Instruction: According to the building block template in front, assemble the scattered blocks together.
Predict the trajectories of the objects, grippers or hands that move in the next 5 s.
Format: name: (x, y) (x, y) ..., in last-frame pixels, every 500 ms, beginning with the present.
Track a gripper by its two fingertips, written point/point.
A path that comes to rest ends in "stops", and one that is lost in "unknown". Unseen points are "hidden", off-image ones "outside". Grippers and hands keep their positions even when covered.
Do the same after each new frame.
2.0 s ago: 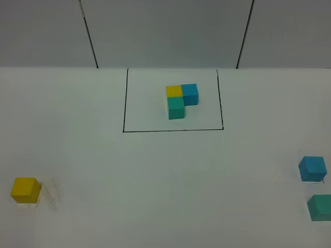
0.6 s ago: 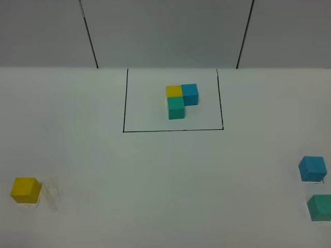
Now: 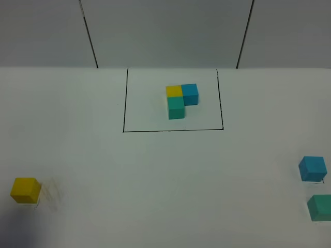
yellow cube: (26, 190) (26, 190) (26, 190) (26, 190) (26, 190) (26, 191) (25, 181) (76, 155) (131, 148) (157, 153) (161, 158)
left gripper: outside (6, 179)/(0, 181) (25, 181)/(0, 183) (37, 189)/(2, 190) (42, 193)/(5, 195) (36, 193)/(13, 193) (35, 184)/(13, 181) (77, 167)/(72, 150) (126, 165)/(131, 141) (151, 172)/(157, 147) (156, 177)/(161, 152)

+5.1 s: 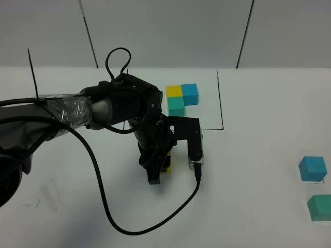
yellow cube: (162, 160) (165, 161) (169, 162) stops
left gripper: (156, 179)/(161, 153) (158, 180)/(164, 155) (161, 181)/(167, 156) (165, 180)/(171, 151) (161, 151)/(169, 132) (113, 106)/(128, 92) (70, 78)/(90, 61) outside outside outside outside

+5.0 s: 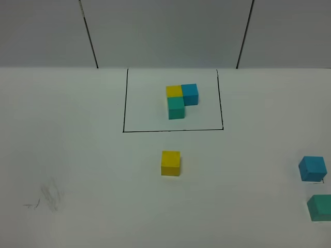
right gripper: outside outside outside outside outside outside outside outside (325, 147)/(330, 149) (313, 138)/(330, 139) (301, 151)/(330, 152)

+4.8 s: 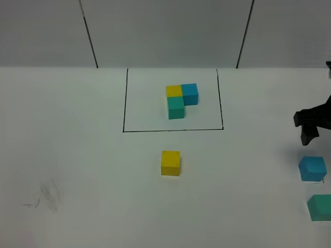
blue cube: (313, 169) (313, 169) (313, 169) (313, 169) (307, 166) (288, 155) (252, 148) (220, 148) (203, 152) (199, 154) (194, 157)
right gripper: (305, 145)/(330, 146) (295, 160)/(330, 161) (295, 166)/(330, 167) (293, 170)/(330, 170) (296, 169)/(319, 166) (278, 162)/(297, 150) (249, 162)/(255, 142) (223, 166)/(221, 142) (207, 168)/(204, 145) (203, 171)/(200, 148) (199, 173)/(196, 150)

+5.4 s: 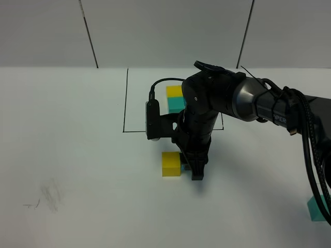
right gripper: (195, 175)/(192, 152) (195, 177)/(192, 154) (194, 180)/(192, 157) (193, 180)/(192, 156) (195, 182)/(193, 152) (229, 152)/(223, 127) (268, 142)/(265, 123) (310, 187)/(330, 183) (307, 203)/(330, 201) (307, 207)/(330, 206) (305, 211)/(330, 210)

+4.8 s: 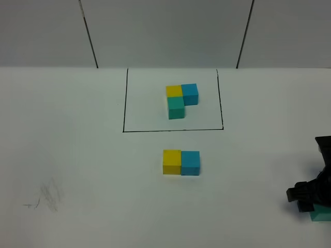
green cube: (322, 208) (319, 208) (320, 191) (267, 199) (221, 200) (172, 207) (155, 199) (164, 190) (168, 186) (170, 184) (173, 181)
right gripper: (304, 211)/(330, 210) (307, 212)/(330, 210) (309, 196)/(330, 194) (255, 203)/(280, 203) (208, 205)/(233, 207) (159, 212)/(185, 214) (143, 205)/(168, 204) (153, 191)/(176, 191) (156, 187)/(179, 187) (159, 185)/(181, 184) (161, 182)/(184, 182)

